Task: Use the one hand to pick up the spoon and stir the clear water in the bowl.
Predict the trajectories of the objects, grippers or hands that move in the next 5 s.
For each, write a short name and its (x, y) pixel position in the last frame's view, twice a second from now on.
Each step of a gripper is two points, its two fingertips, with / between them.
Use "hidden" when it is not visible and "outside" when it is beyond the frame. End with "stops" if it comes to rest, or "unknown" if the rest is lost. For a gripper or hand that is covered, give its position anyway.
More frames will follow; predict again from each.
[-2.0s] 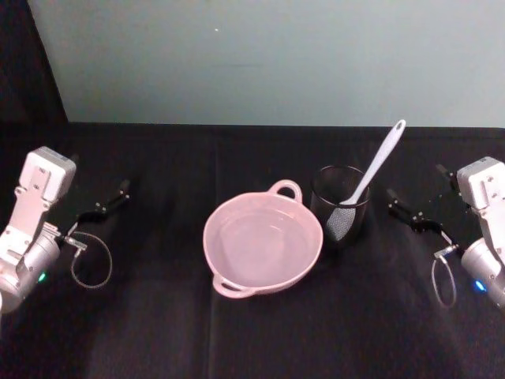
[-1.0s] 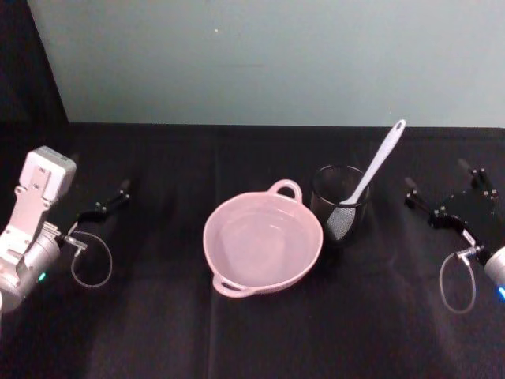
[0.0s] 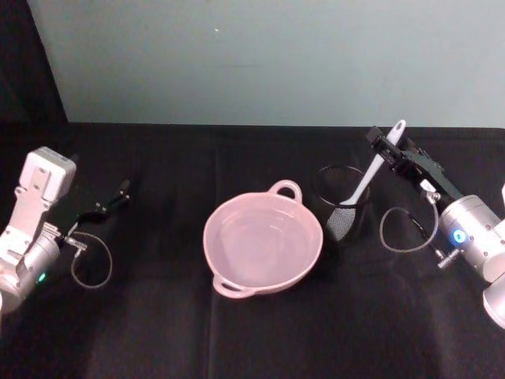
white spatula spoon: (365, 183) (365, 179) (366, 174) (369, 154) (365, 115) (365, 114) (353, 118) (311, 135) (254, 181) (242, 197) (263, 172)
robot's right gripper: (370, 133)/(402, 142) (377, 134)/(395, 140) (385, 134)/(390, 135) (384, 104)/(389, 103) (370, 63)/(376, 60) (369, 61)/(375, 59) (370, 62)/(376, 59) (300, 81)/(306, 78) (246, 134)/(252, 130) (237, 156)/(243, 153) (258, 124)/(264, 122)

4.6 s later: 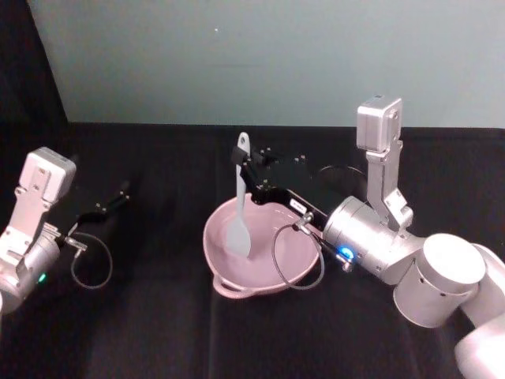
white spatula spoon: (240, 198) (268, 166) (281, 185) (253, 192) (254, 178) (260, 179) (252, 199) (251, 181) (278, 174) (273, 188) (240, 190)
robot's right gripper: (235, 153)/(240, 149) (269, 120)/(275, 118) (287, 137)/(293, 135) (242, 157)/(247, 154) (246, 129)/(252, 127) (284, 122)/(289, 120) (246, 155)/(251, 151) (228, 140)/(234, 137) (288, 121)/(294, 119) (277, 148)/(283, 145) (227, 146)/(233, 143)

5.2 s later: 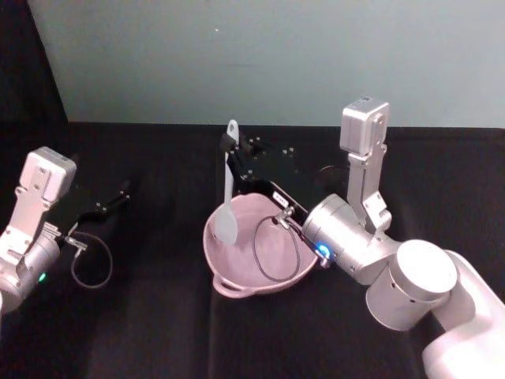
white spatula spoon: (228, 185) (265, 169) (252, 180) (239, 192) (250, 184) (280, 175) (274, 185) (244, 190) (268, 179) (284, 183) (247, 201)
robot's right gripper: (224, 140)/(230, 137) (264, 123)/(270, 121) (293, 130)/(299, 127) (241, 155)/(247, 152) (240, 136)/(246, 134) (295, 125)/(301, 122) (257, 154)/(263, 151) (214, 157)/(220, 154) (268, 132)/(274, 129) (298, 131)/(304, 129) (232, 165)/(238, 162)

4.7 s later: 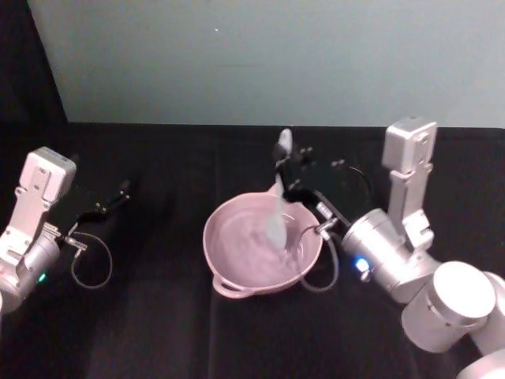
white spatula spoon: (279, 192) (226, 208) (264, 187) (285, 181) (286, 179) (297, 150) (307, 121) (344, 112) (347, 136) (343, 170) (352, 176)
robot's right gripper: (275, 149)/(281, 146) (218, 162)/(224, 159) (238, 148)/(244, 145) (296, 129)/(302, 126) (252, 162)/(258, 158) (226, 153)/(233, 149) (293, 74)/(300, 71) (354, 53)/(361, 50) (351, 85)/(358, 83) (344, 125)/(351, 123) (358, 130)/(364, 129)

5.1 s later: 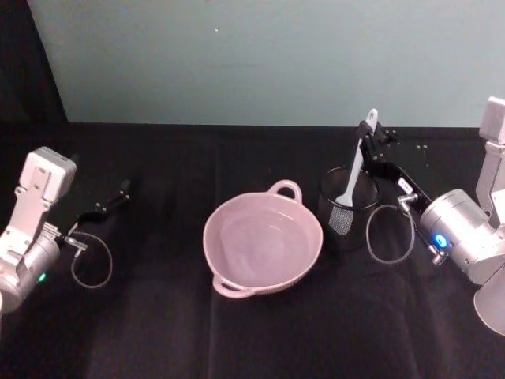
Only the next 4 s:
white spatula spoon: (354, 175) (355, 174) (357, 179) (365, 183) (371, 186) stops
robot's right gripper: (361, 127)/(367, 126) (368, 126)/(374, 126) (373, 131)/(379, 132) (384, 131)/(407, 134) (395, 143)/(436, 143) (415, 190)/(462, 179) (409, 179)/(455, 159) (397, 180)/(441, 157) (397, 182)/(440, 159)

